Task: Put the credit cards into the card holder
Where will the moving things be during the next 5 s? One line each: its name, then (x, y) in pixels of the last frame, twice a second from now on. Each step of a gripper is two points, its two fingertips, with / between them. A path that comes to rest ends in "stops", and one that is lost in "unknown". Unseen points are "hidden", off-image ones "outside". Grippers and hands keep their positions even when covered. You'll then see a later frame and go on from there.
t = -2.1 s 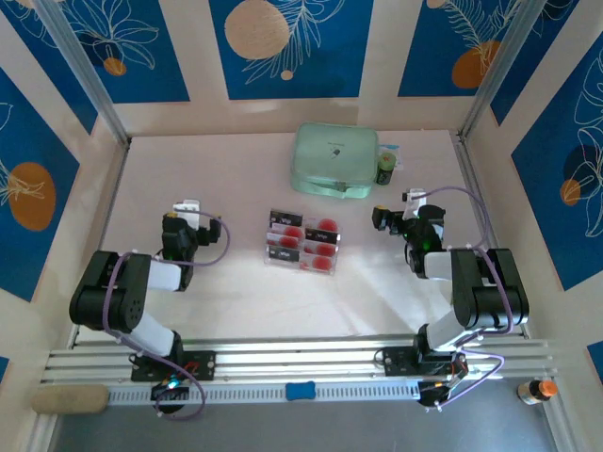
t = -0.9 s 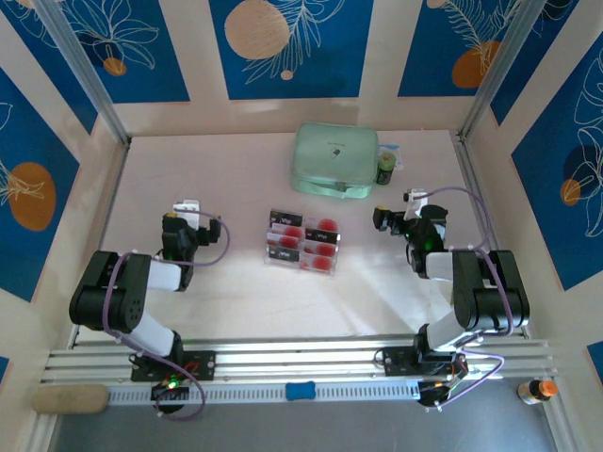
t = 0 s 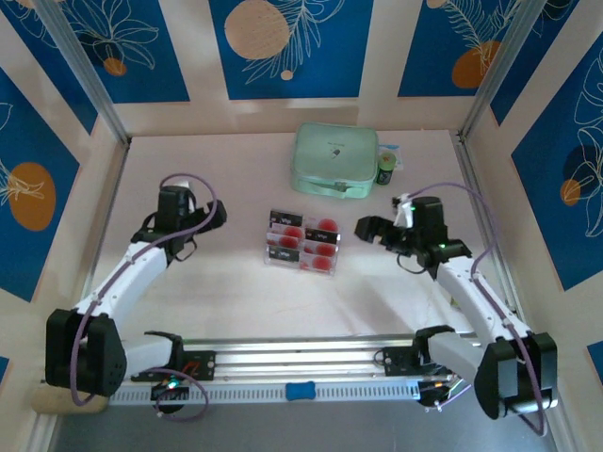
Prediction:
clear acrylic stand with credit cards: (302, 242) (302, 242) (304, 239) (306, 236) (315, 231) (324, 225) (332, 220) stops
robot's left gripper: (186, 220)/(218, 210) (209, 255)/(241, 251) (219, 254)/(252, 252) (227, 250)/(258, 249) (245, 233)/(276, 232) (258, 216)/(288, 216) (250, 216)/(281, 217) (234, 215)/(266, 214) (241, 224)/(272, 221) stops
robot's right gripper: (358, 228)/(381, 236) (329, 279)/(357, 273) (326, 278)/(354, 265) (332, 268)/(360, 258) (344, 255)/(373, 248) (351, 249)/(380, 244) (360, 248)/(392, 248) (420, 245)/(444, 273) (460, 270)/(468, 306) (475, 283)/(479, 318) (477, 284)/(481, 317)

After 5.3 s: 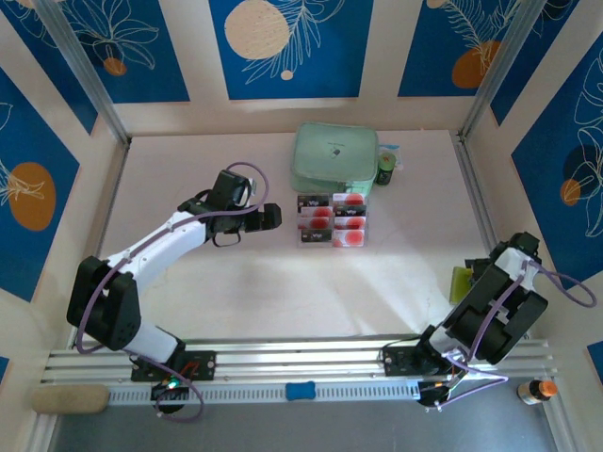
olive green card holder: (465, 287) (457, 268) (452, 257) (451, 256) (447, 254) (438, 250) (429, 246) (391, 230) (307, 178) (290, 169) (279, 171)
robot's left gripper: (245, 223)/(275, 218) (245, 222)/(275, 218) (249, 223)/(278, 217) (253, 224)/(281, 217) (254, 225)/(282, 217) (257, 226)/(285, 218) (258, 226)/(286, 218) (263, 219)/(290, 210) (268, 196)/(285, 177) (270, 192)/(277, 166) (260, 184)/(263, 158)
robot's right gripper: (470, 278)/(476, 310) (434, 241)/(448, 269) (450, 244)/(461, 275) (444, 254)/(456, 282) (439, 248)/(449, 269) (440, 260)/(440, 260) (429, 245)/(429, 245) (391, 232)/(391, 232) (314, 186)/(314, 186) (287, 179)/(287, 179) (285, 178)/(285, 178)

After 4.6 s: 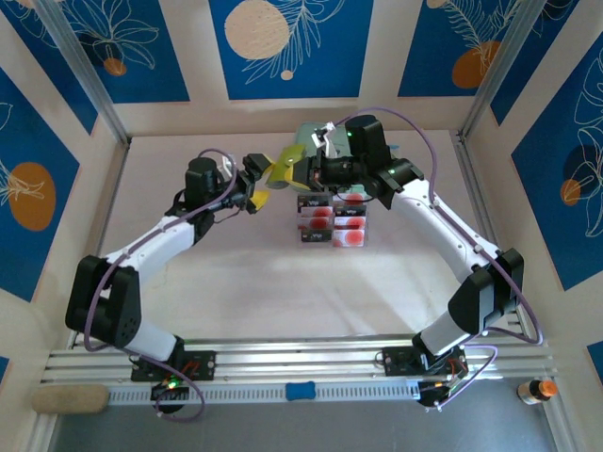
olive green card holder: (286, 168) (277, 172) (267, 176) (262, 177) (257, 180) (256, 189) (251, 202) (248, 208) (249, 212) stops
robot's left gripper: (269, 192)/(275, 165) (260, 184)/(262, 157) (261, 177)/(262, 152) (257, 169)/(255, 153) (257, 167)/(256, 157) (256, 173)/(256, 170) (245, 189)/(246, 187) (243, 194)/(245, 192) (244, 203)/(246, 201) stops
robot's right gripper: (286, 178)/(286, 178) (284, 178)/(284, 178) (266, 186)/(266, 186) (268, 191)/(268, 191) (271, 191)/(271, 191) (287, 192)/(295, 196) (274, 199)/(290, 200) (253, 206)/(270, 206) (263, 219)/(267, 219) (290, 236)/(290, 236) (302, 235)/(310, 236)

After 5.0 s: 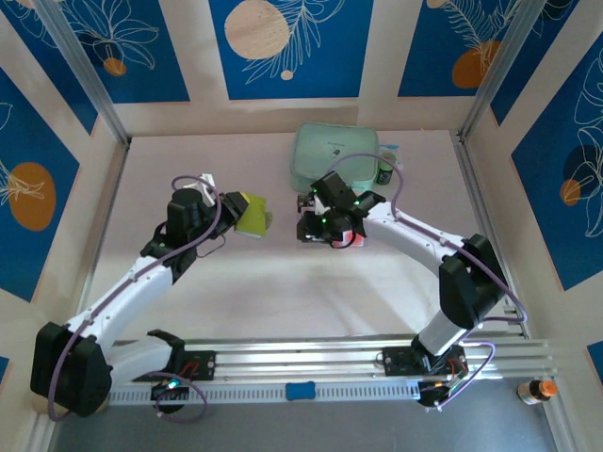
clear acrylic stand with credit cards: (332, 220) (332, 220) (332, 220) (333, 215) (334, 203) stops
olive green card holder: (250, 214) (240, 222) (238, 226) (239, 228) (240, 229) (245, 228) (253, 218) (260, 211) (263, 206) (267, 201) (268, 199)
robot's left gripper: (244, 200)/(246, 198) (233, 208)/(235, 206) (232, 211)/(234, 209) (232, 214)/(234, 212) (234, 214)/(237, 213) (239, 213)/(241, 211) (246, 207)/(247, 205) (252, 199)/(253, 197) (256, 194)/(257, 191) (258, 189)/(258, 186) (260, 185)/(260, 183)
robot's right gripper: (302, 235)/(310, 236) (285, 238)/(293, 237) (294, 257)/(302, 255) (300, 237)/(308, 236) (305, 221)/(313, 222) (292, 218)/(305, 221) (274, 208)/(288, 214) (284, 210)/(293, 216) (286, 208)/(292, 214) (288, 206)/(293, 213) (289, 200)/(293, 207)

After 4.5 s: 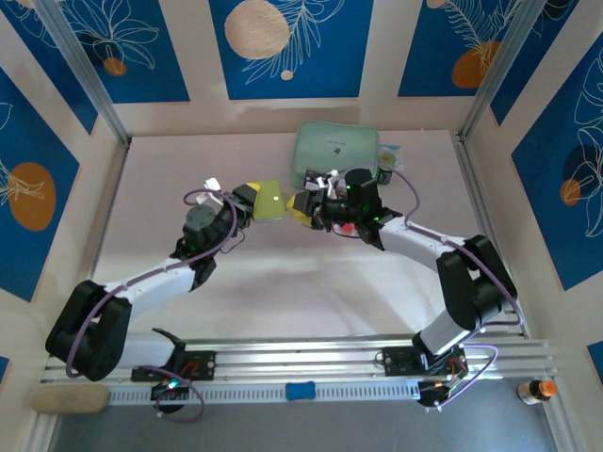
olive green card holder: (267, 201) (268, 199) (270, 197) (270, 196) (271, 195) (272, 195) (277, 202) (290, 231) (293, 249) (294, 249) (296, 254)
robot's left gripper: (258, 189)/(258, 186) (260, 185)/(260, 183) (261, 184)/(261, 182) (263, 185)/(263, 182) (262, 182)/(262, 180) (265, 184)/(264, 181) (267, 187)/(267, 183) (250, 214)/(266, 197) (263, 229)/(292, 222) (267, 238)/(297, 235) (268, 241)/(295, 241)
robot's right gripper: (289, 205)/(293, 212) (289, 200)/(293, 207) (289, 202)/(292, 209) (287, 198)/(289, 205) (286, 201)/(287, 204) (286, 198)/(286, 203) (289, 205)/(289, 205) (300, 237)/(300, 237) (299, 251)/(299, 251) (300, 251)/(300, 251) (303, 255)/(303, 255)

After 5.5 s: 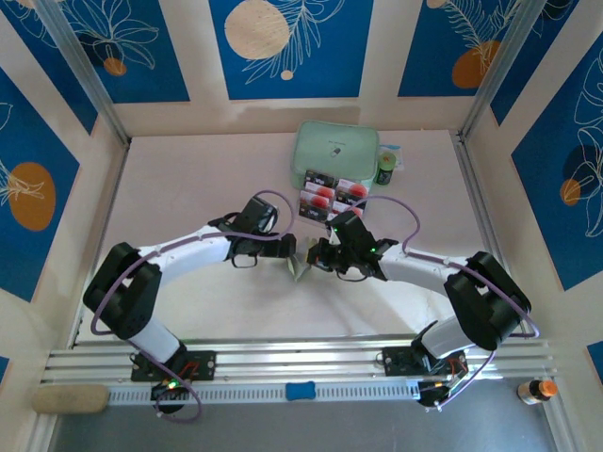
robot's left gripper: (262, 246)/(289, 247) (243, 246)/(272, 246) (236, 245)/(265, 243) (261, 234)/(291, 231) (273, 246)/(303, 246) (271, 249)/(299, 249) (265, 252)/(293, 255) (273, 247)/(301, 247) (274, 250)/(301, 251) (267, 250)/(292, 255) (253, 255)/(277, 262)

